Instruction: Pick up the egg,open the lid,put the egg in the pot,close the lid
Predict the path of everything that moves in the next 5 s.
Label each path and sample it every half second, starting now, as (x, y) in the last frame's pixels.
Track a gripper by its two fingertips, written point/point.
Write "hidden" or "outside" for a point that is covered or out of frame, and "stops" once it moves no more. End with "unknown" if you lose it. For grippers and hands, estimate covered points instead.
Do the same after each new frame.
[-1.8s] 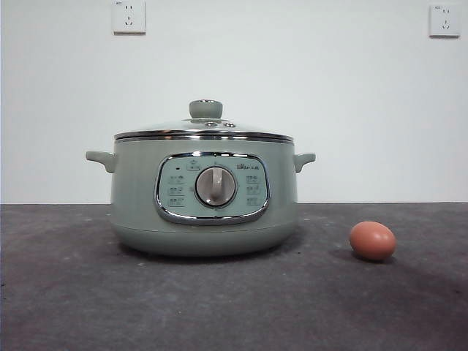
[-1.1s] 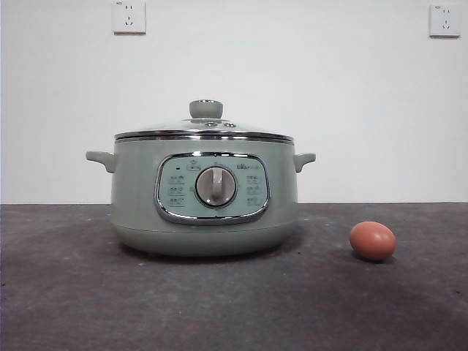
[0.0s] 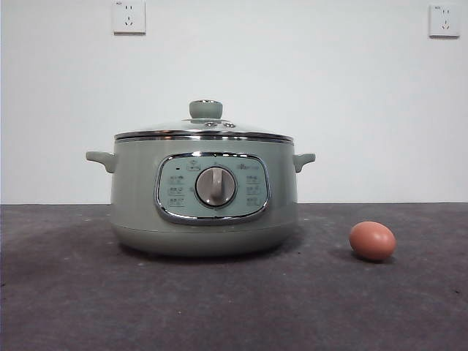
glass pot lid with green knob: (205, 125) (205, 125) (205, 125) (205, 125) (205, 125) (205, 125) (205, 125) (205, 125) (203, 122) (158, 7) hidden
left gripper: outside outside outside outside (137, 37)/(182, 11) (173, 95)/(215, 78) (185, 119)/(226, 110) (192, 119)/(222, 115) (192, 116)/(220, 113) outside outside
right gripper: outside outside outside outside outside outside outside outside outside (431, 24)/(467, 43) (353, 164)/(418, 182)

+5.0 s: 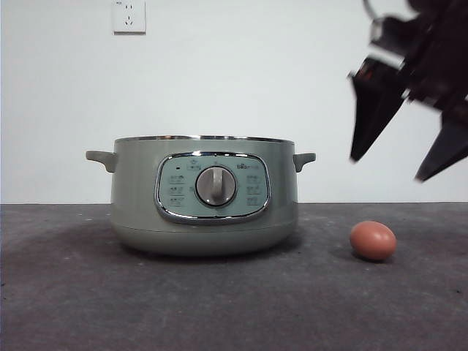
glass pot lid with green knob: hidden hidden hidden hidden hidden hidden hidden hidden hidden (117, 1) (162, 63)
brown egg: (373, 241) (373, 241) (374, 241) (335, 125) (255, 102) hidden hidden hidden hidden hidden hidden
right gripper: (354, 161)/(418, 180) (341, 231)/(404, 237) (352, 245)/(395, 244) (316, 127)/(354, 129) (237, 103)/(270, 108) (192, 162)/(222, 166) (192, 190)/(222, 194) (186, 127)/(228, 135) outside outside outside

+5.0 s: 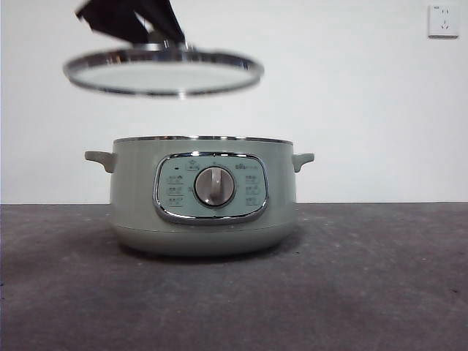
glass pot lid with green knob: (164, 67) (188, 98) (203, 120) (204, 124) stops
left gripper: (151, 45)/(183, 42) (175, 85)/(204, 81) (191, 112)/(219, 108) (193, 118)/(221, 115) (194, 118)/(222, 116) (178, 63)/(208, 49) outside outside outside outside outside

